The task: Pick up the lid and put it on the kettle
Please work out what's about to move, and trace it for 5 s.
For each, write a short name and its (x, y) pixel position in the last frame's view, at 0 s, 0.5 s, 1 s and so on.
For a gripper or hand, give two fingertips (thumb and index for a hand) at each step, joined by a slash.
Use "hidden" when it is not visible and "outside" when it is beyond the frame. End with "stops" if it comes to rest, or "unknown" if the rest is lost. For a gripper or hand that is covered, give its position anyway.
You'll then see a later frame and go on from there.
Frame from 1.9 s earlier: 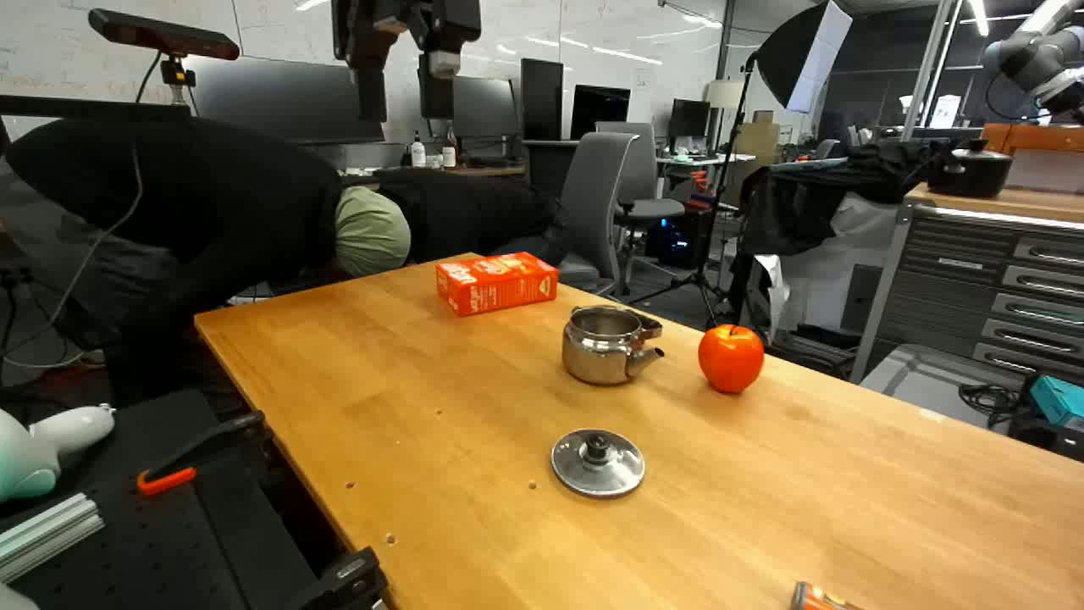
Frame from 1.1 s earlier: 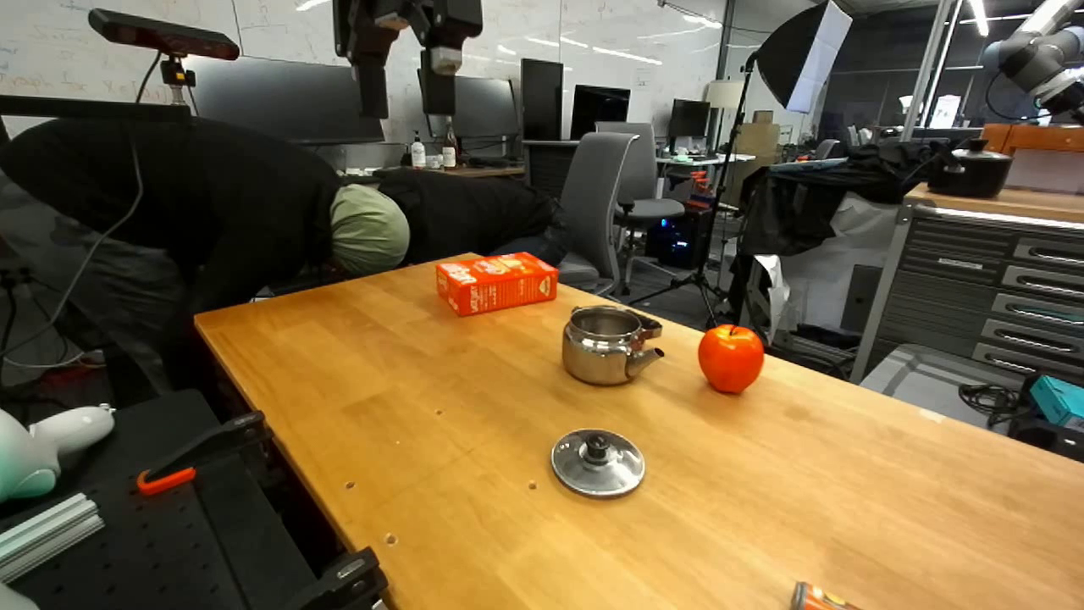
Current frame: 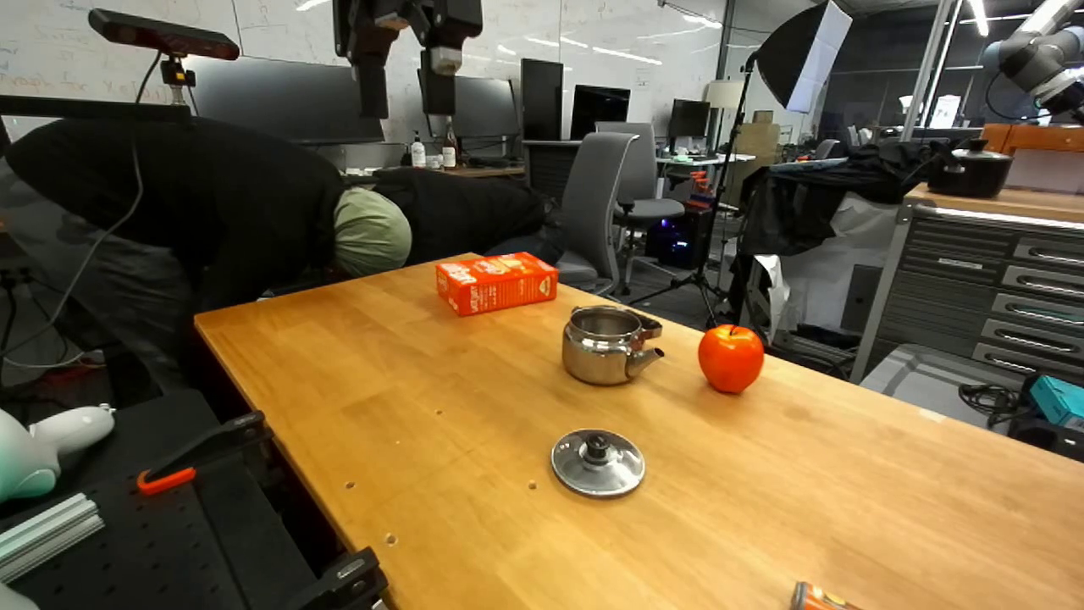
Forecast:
gripper: (441, 113)/(379, 118) (441, 115)/(378, 120) (486, 93)/(425, 101) (528, 90)/(466, 97) (547, 102)/(485, 106) (549, 118)/(487, 119) (598, 219)/(536, 200) (624, 302)/(563, 269) (637, 358)/(577, 319) (640, 406)/(581, 363) (635, 435)/(577, 390)

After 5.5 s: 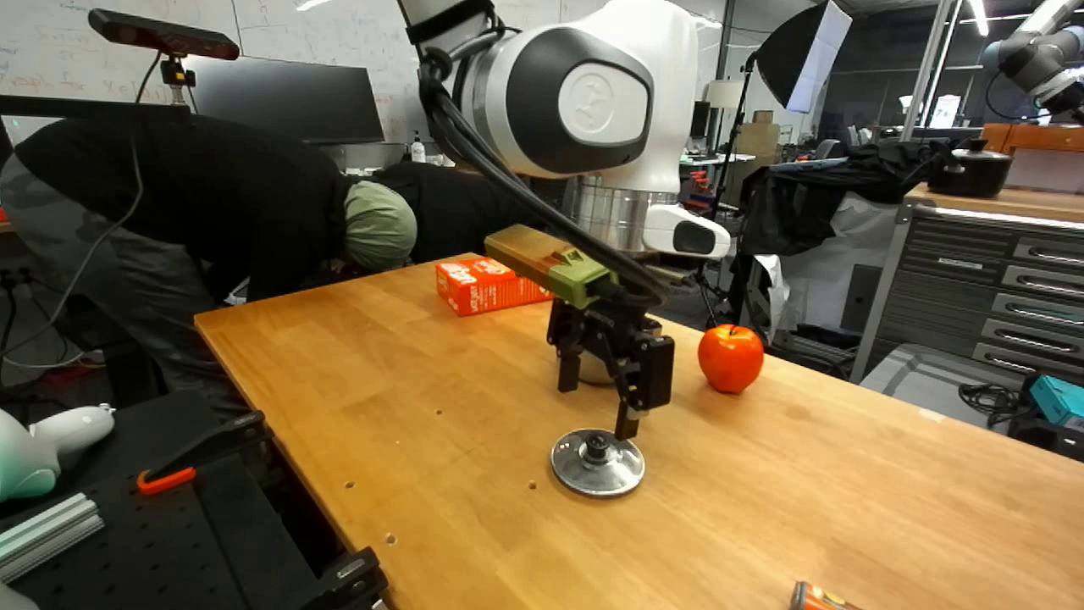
round metal lid with black knob: (598, 463) (598, 463) (598, 463) (598, 463) (598, 463) (601, 462) (602, 452) (595, 402) (599, 334) (603, 284) (604, 264)
human hand: outside outside outside outside outside outside (281, 284)/(276, 297) (223, 363)/(213, 372) (220, 363)/(219, 381) (302, 287)/(318, 291) (349, 258)/(379, 260)
gripper: (623, 437)/(568, 393) (624, 444)/(570, 399) (628, 459)/(577, 413) (614, 458)/(590, 435) (609, 456)/(594, 441) (611, 460)/(595, 445) (618, 444)/(600, 430) (612, 394)/(593, 382) (613, 325)/(593, 317) (623, 260)/(603, 256) (616, 250)/(597, 248)

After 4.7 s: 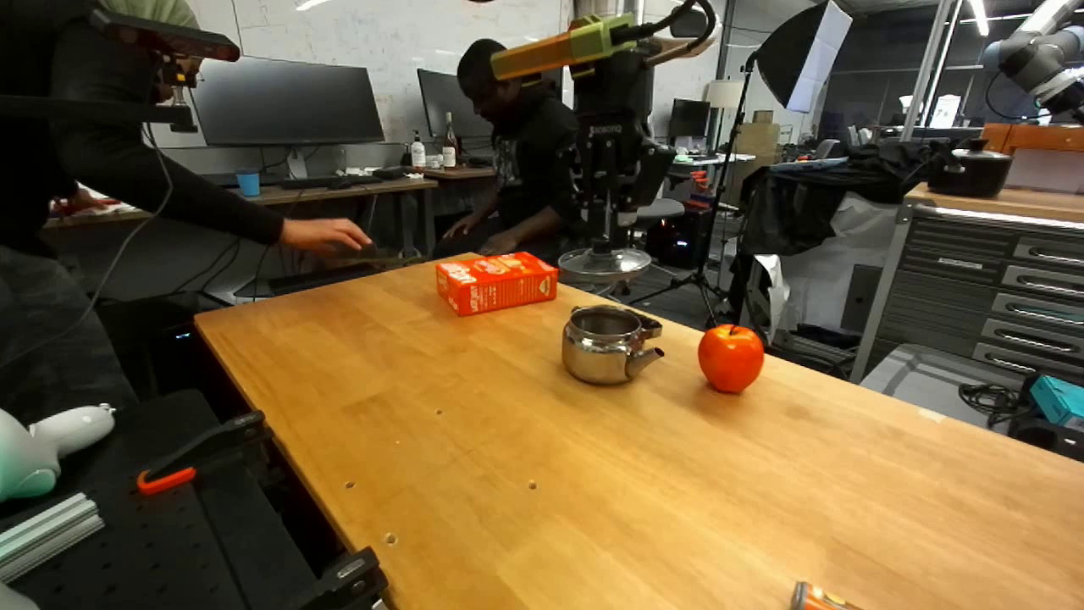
round metal lid with black knob: (605, 261) (604, 266) (622, 269) (621, 287) (609, 306) (604, 314) (606, 315) (608, 315) (608, 315) (607, 323) (602, 328)
human hand: (345, 246)/(371, 242) (352, 268)/(384, 273) (354, 266)/(384, 271) (354, 266)/(384, 271) (354, 266)/(384, 271) (354, 265)/(384, 271) (355, 263)/(384, 271) (356, 261)/(384, 271) (348, 240)/(343, 252) (371, 248)/(376, 262) outside
gripper: (619, 250)/(600, 247) (617, 255)/(599, 253) (632, 261)/(616, 257) (634, 279)/(619, 274) (618, 299)/(603, 294) (613, 307)/(598, 302) (616, 308)/(601, 303) (620, 308)/(605, 303) (620, 308)/(605, 303) (619, 314)/(604, 309) (614, 322)/(595, 316)

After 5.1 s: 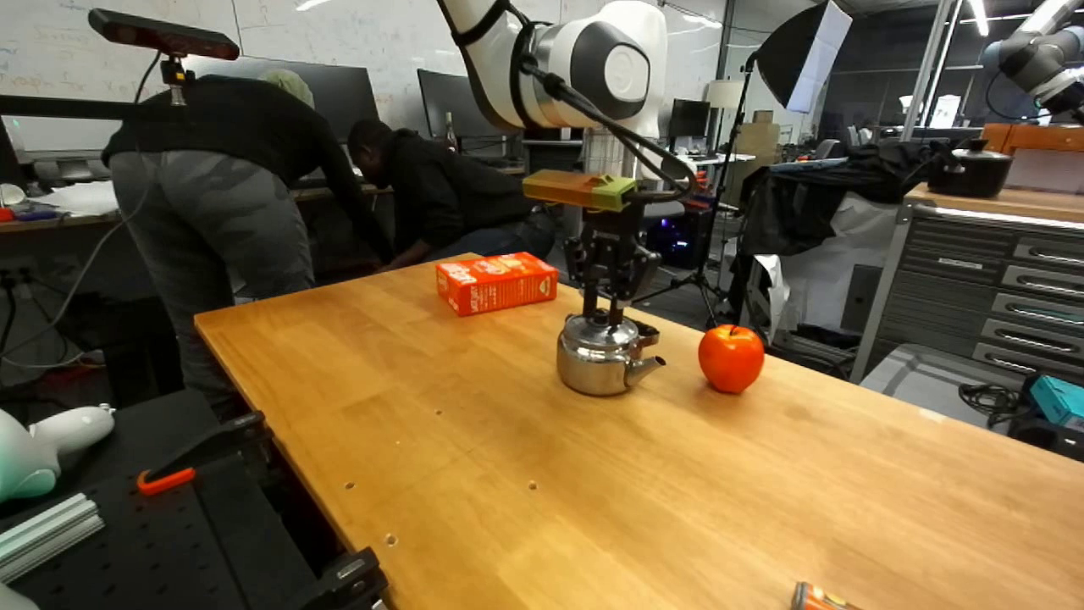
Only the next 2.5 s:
gripper: (614, 325)/(592, 317) (626, 309)/(573, 294) (619, 265)/(557, 256) (597, 249)/(526, 244) (576, 264)/(497, 257) (576, 264)/(495, 258)

